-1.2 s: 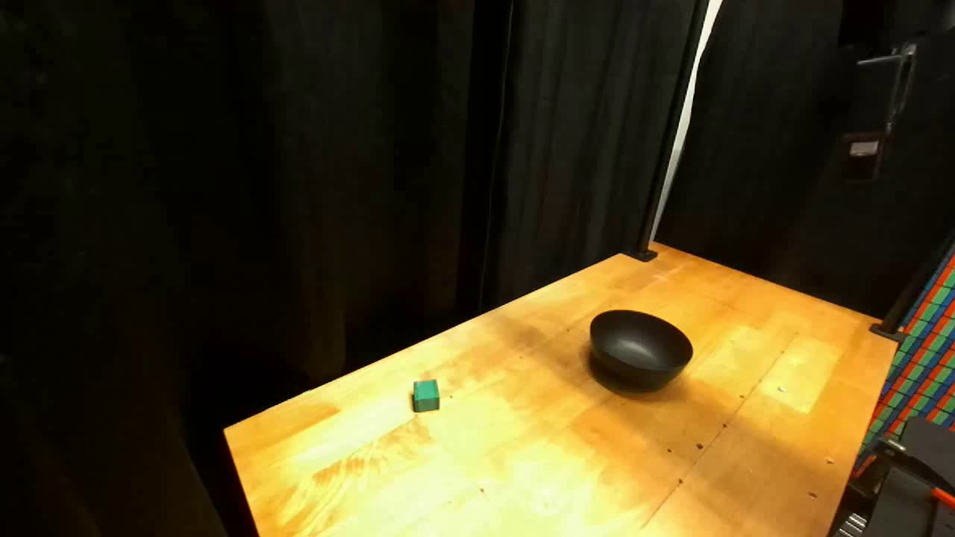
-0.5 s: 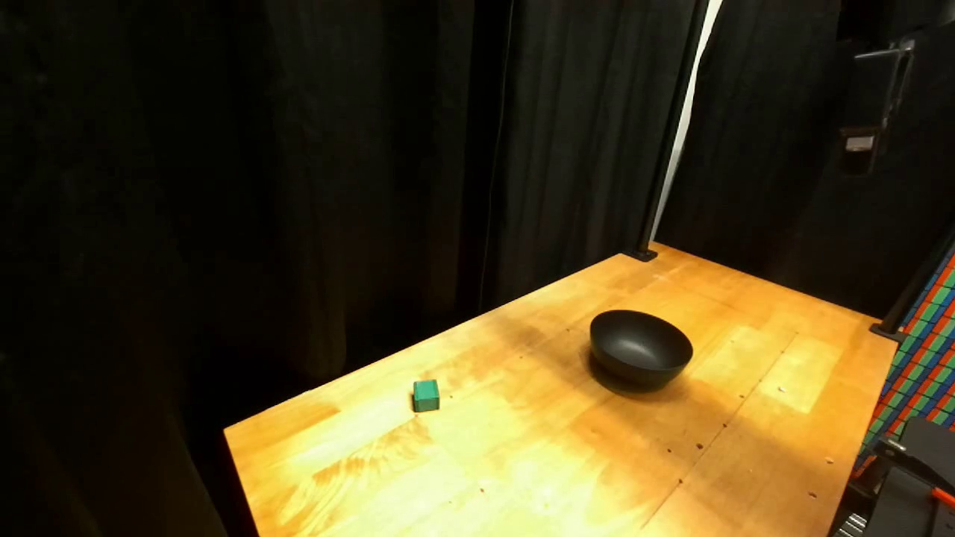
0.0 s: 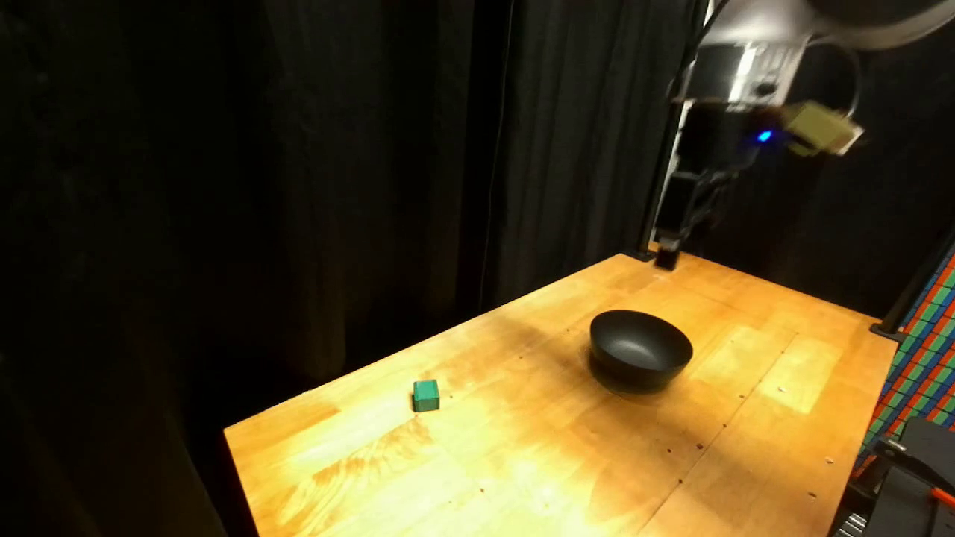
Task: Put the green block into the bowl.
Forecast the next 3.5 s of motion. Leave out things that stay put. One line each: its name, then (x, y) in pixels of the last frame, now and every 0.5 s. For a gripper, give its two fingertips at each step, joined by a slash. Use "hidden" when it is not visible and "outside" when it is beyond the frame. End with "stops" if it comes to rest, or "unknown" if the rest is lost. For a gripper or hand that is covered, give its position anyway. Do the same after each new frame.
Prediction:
green block: (425, 395) (425, 395) (425, 395) (425, 395) (425, 395) (427, 394) (454, 363) (480, 334)
gripper: (690, 255)/(664, 270) (581, 347)/(548, 371) (513, 376)/(474, 400) (478, 387)/(436, 409) (456, 391)/(413, 412) (442, 394)/(415, 407) (456, 375)/(435, 384) (539, 311)/(519, 320)

